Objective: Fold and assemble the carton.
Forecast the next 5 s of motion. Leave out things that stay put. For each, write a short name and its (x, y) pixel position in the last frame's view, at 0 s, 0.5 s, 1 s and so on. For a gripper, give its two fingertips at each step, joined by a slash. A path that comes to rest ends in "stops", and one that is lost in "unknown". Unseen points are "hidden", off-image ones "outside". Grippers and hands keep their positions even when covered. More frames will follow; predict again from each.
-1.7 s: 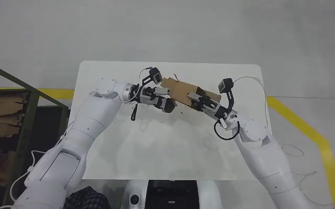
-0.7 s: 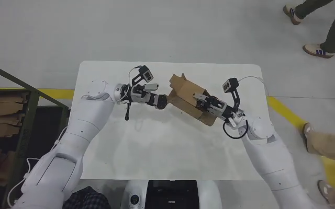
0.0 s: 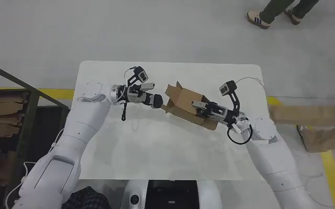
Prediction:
brown cardboard carton: (189, 106) (188, 107) (186, 108) (183, 107) (191, 107) (191, 106) (192, 106) (190, 105) (193, 102) stops
robot's left gripper: (162, 103)/(153, 85) (168, 104)/(160, 86) (172, 105)/(164, 87) (173, 105)/(165, 86) (168, 103)/(158, 84) (170, 105)/(161, 86) (174, 105)/(166, 87) (176, 105)/(168, 86) (170, 100)/(160, 81) (172, 105)/(162, 87) (170, 101)/(159, 82)
robot's right gripper: (192, 102)/(192, 102) (190, 104)/(190, 104) (188, 106)/(188, 106) (185, 106)/(185, 106) (193, 102)/(193, 102) (195, 100)/(195, 100) (194, 100)/(194, 100) (191, 101)/(190, 101) (196, 99)/(196, 99) (198, 94)/(198, 94) (197, 96)/(196, 96)

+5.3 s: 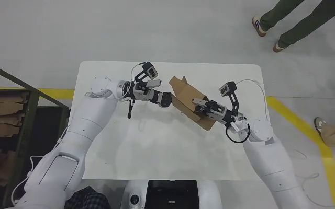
brown cardboard carton: (192, 102) (187, 107) (186, 109) (182, 120) (179, 130) (178, 131) (179, 129) (180, 128) (182, 127) stops
robot's left gripper: (171, 101)/(160, 82) (171, 102)/(159, 83) (168, 102)/(156, 82) (160, 98)/(145, 78) (163, 106)/(152, 86) (164, 114)/(155, 95) (166, 118)/(158, 97) (166, 115)/(156, 94) (165, 120)/(156, 98) (161, 117)/(151, 96) (164, 120)/(155, 100)
robot's right gripper: (192, 99)/(192, 100) (187, 104)/(187, 104) (188, 105)/(187, 105) (183, 120)/(183, 120) (178, 133)/(178, 133) (181, 128)/(181, 128) (179, 128)/(179, 128) (183, 124)/(183, 124) (182, 125)/(182, 125) (185, 123)/(185, 123) (184, 122)/(184, 122)

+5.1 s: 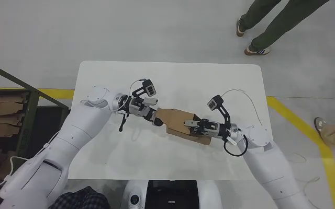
robot's left gripper: (165, 121)/(156, 101) (167, 123)/(160, 103) (170, 124)/(162, 103) (169, 123)/(162, 102) (168, 124)/(163, 105) (163, 125)/(165, 111) (161, 127)/(167, 115) (159, 126)/(167, 116) (158, 126)/(166, 114) (158, 125)/(168, 115) (160, 125)/(169, 114)

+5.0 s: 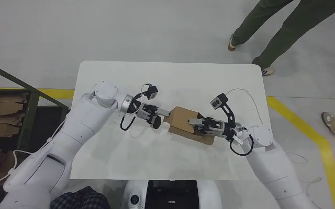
brown cardboard carton: (189, 125) (189, 125) (189, 126) (189, 125) (189, 125) (191, 124) (194, 124) (195, 121) (194, 119) (194, 121) (193, 123)
robot's left gripper: (160, 125)/(169, 114) (162, 126)/(172, 116) (165, 127)/(175, 117) (166, 126)/(177, 117) (168, 126)/(178, 116) (162, 119)/(170, 109) (161, 98)/(163, 106) (163, 88)/(165, 108) (163, 88)/(165, 108) (168, 95)/(169, 120) (173, 100)/(174, 129)
robot's right gripper: (188, 121)/(188, 121) (187, 120)/(187, 120) (187, 121)/(187, 121) (187, 120)/(187, 120) (187, 120)/(187, 120) (190, 119)/(190, 120) (194, 118)/(194, 118) (194, 111)/(194, 112) (194, 111)/(194, 111) (192, 115)/(191, 115) (192, 118)/(191, 118)

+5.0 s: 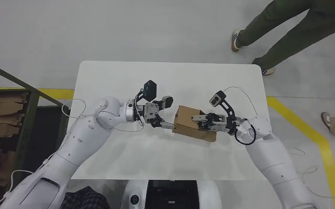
brown cardboard carton: (193, 123) (193, 124) (190, 125) (190, 125) (191, 126) (190, 126) (186, 121) (179, 114) stops
robot's left gripper: (173, 100)/(174, 129) (174, 102)/(173, 135) (176, 105)/(174, 136) (178, 107)/(175, 136) (180, 111)/(179, 133) (181, 113)/(180, 130) (176, 109)/(176, 126) (167, 102)/(168, 118) stops
robot's right gripper: (192, 118)/(191, 118) (189, 119)/(189, 119) (186, 120)/(185, 120) (185, 121)/(185, 121) (184, 121)/(184, 121) (184, 121)/(184, 121) (197, 112)/(189, 125) (213, 110)/(202, 122) (192, 119)/(192, 120) (191, 115)/(191, 115) (190, 121)/(189, 121)

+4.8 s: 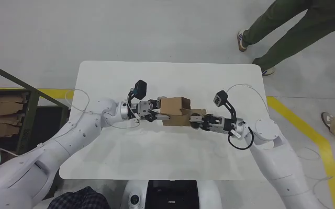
brown cardboard carton: (180, 112) (180, 113) (181, 114) (181, 115) (182, 117) (181, 116) (179, 114) (177, 114) (173, 117) stops
robot's right gripper: (189, 118)/(189, 119) (187, 117)/(187, 117) (180, 119)/(180, 119) (195, 106)/(195, 106) (187, 108)/(187, 109) (190, 106)/(190, 107) (206, 113)/(206, 113) (191, 114)/(191, 114) (185, 114)/(185, 115) (186, 117)/(186, 117) (186, 114)/(187, 118)

